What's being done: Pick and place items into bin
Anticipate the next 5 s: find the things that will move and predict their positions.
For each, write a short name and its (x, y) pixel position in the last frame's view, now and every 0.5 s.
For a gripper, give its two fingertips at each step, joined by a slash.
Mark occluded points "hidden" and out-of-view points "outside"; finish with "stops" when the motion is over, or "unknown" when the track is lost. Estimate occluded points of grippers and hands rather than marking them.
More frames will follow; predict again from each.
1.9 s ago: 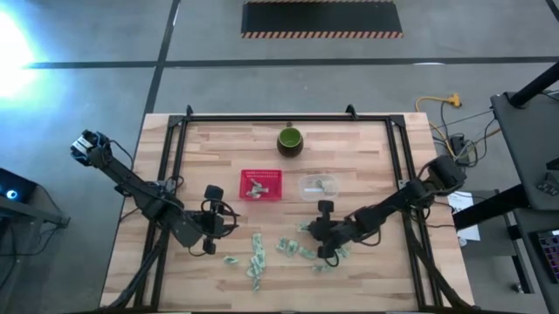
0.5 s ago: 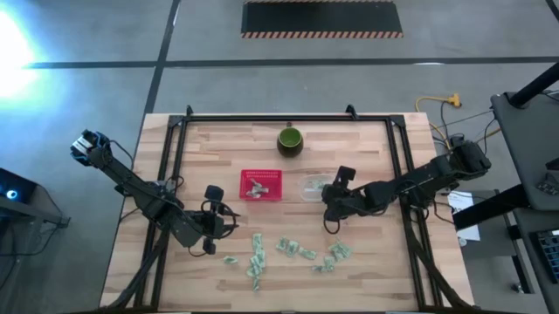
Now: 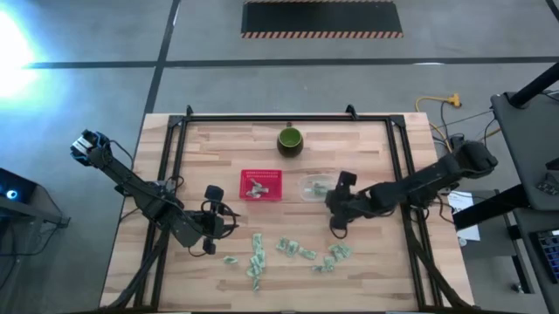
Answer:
green wrapped candy: (336, 253) (336, 253) (336, 253) (336, 253) (336, 253) (335, 251) (332, 237) (326, 213) (319, 188) stops
robot's left gripper: (240, 216)/(239, 224) (240, 216)/(239, 224) (239, 216)/(238, 224) (241, 218)/(240, 225) (241, 217)/(240, 225) (241, 217)/(240, 225) (241, 217)/(240, 225) (241, 217)/(240, 225) (241, 217)/(240, 225) (241, 218)/(240, 226) (238, 243)/(236, 251)
robot's right gripper: (326, 200)/(328, 194) (336, 233)/(337, 228) (333, 246)/(333, 240) (333, 250)/(334, 240) (333, 250)/(333, 243) (332, 246)/(332, 245) (324, 230)/(324, 230) (318, 185)/(318, 185) (317, 180)/(317, 180) (319, 180)/(320, 176) (319, 187)/(320, 182)

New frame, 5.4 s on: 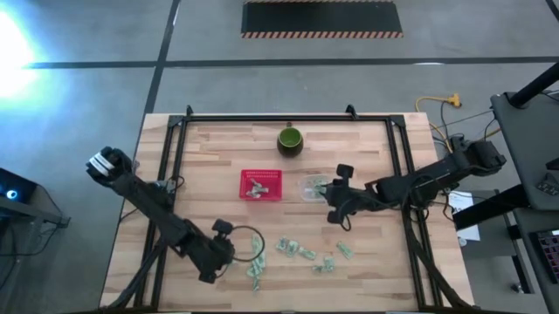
green wrapped candy: (231, 260) hidden hidden hidden hidden (241, 244) (249, 218) (257, 188) stops
robot's left gripper: (233, 255)/(231, 262) (234, 259)/(231, 266) (234, 259)/(231, 266) (234, 257)/(231, 264) (232, 261)/(231, 262) (238, 256)/(238, 256) (252, 221)/(252, 221) (256, 184)/(256, 184) (256, 178)/(256, 178) (257, 177)/(257, 182) (256, 176)/(256, 183)
robot's right gripper: (320, 192)/(321, 187) (320, 192)/(321, 189) (320, 192)/(321, 189) (320, 192)/(321, 189) (320, 192)/(321, 189) (320, 192)/(321, 189) (321, 192)/(321, 189) (321, 192)/(321, 189) (321, 192)/(321, 189) (320, 195)/(321, 192) (308, 220)/(308, 217)

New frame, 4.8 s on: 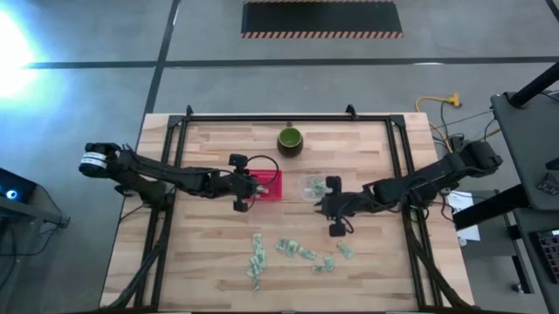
green wrapped candy: (307, 253) (307, 253) (307, 253) (307, 253) (307, 253) (307, 253) (307, 253) (308, 245) (313, 223) hidden hidden
robot's left gripper: (257, 176)/(257, 183) (248, 175)/(249, 182) (241, 183)/(241, 191) stops
robot's right gripper: (314, 210)/(314, 207) (302, 225)/(301, 222) (308, 241)/(306, 234) (309, 249)/(308, 241) (303, 255)/(303, 244) (305, 258)/(305, 247) (306, 254)/(305, 250) (305, 246)/(305, 244) (311, 212)/(312, 210) (316, 182)/(317, 181) (320, 182)/(320, 180)

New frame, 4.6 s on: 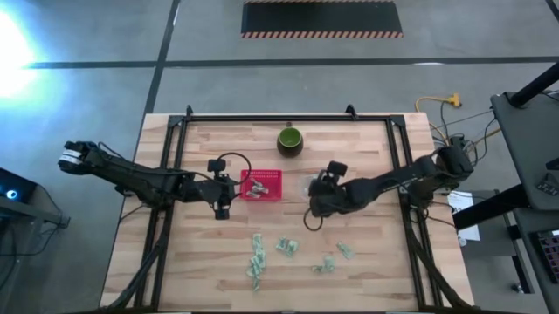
green wrapped candy: (257, 242) (257, 242) (257, 242) (257, 242) (257, 242) (258, 242) (259, 242) (259, 242) hidden (245, 231) (246, 233)
robot's left gripper: (241, 184)/(241, 191) (241, 184)/(241, 191) (241, 184)/(241, 192) (243, 199)/(242, 207) (249, 228)/(246, 235) (256, 236)/(253, 242) (263, 238)/(260, 245) (262, 241)/(258, 248) (251, 226)/(250, 233) (243, 227)/(241, 234) (243, 224)/(240, 231)
robot's right gripper: (318, 182)/(318, 181) (320, 182)/(321, 180) (319, 185)/(321, 178) (320, 201)/(321, 194) (322, 209)/(323, 203) stops

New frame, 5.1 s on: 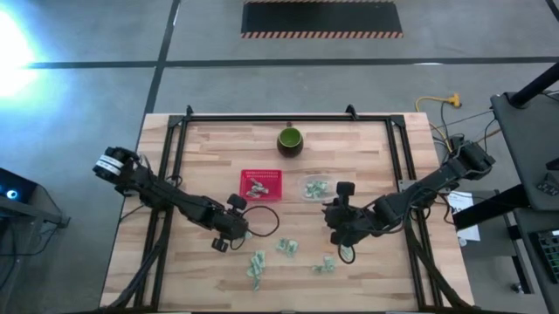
green wrapped candy: (246, 233) (249, 234) (249, 235) (256, 215) (262, 199) (266, 195) (271, 190) stops
robot's left gripper: (243, 224)/(240, 231) (247, 226)/(244, 233) (246, 229)/(245, 231) (254, 220)/(254, 220) (257, 190)/(257, 190) (256, 179)/(256, 181) (258, 177)/(258, 183) (258, 181)/(259, 187) stops
robot's right gripper: (323, 208)/(323, 205) (323, 208)/(324, 205) (323, 208)/(324, 205) (323, 208)/(324, 205) (323, 208)/(324, 205) (323, 208)/(324, 205) (319, 211)/(320, 208) (320, 233)/(320, 230) (338, 248)/(338, 246) (340, 256)/(340, 253) (343, 252)/(346, 242)

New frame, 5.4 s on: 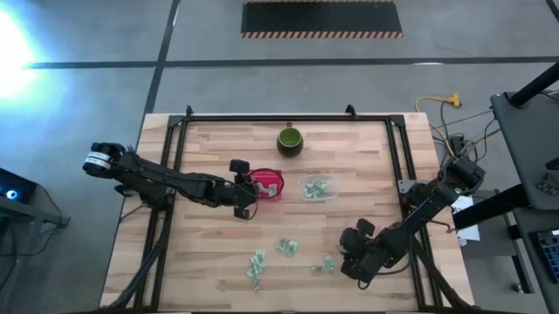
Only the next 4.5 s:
robot's left gripper: (258, 181)/(258, 188) (257, 181)/(257, 187) (257, 181)/(257, 187) (257, 181)/(257, 187) (257, 181)/(257, 188) (257, 181)/(257, 188) (257, 181)/(257, 187) (258, 181)/(258, 187) (266, 209)/(264, 215) (273, 231)/(270, 237)
robot's right gripper: (341, 252)/(344, 242) (342, 254)/(346, 245) (344, 249)/(345, 246) (340, 241)/(340, 240) (327, 208)/(327, 207) (325, 181)/(326, 180) (320, 178)/(320, 177) (319, 179)/(320, 175) (320, 184)/(323, 176) (322, 191)/(323, 184)

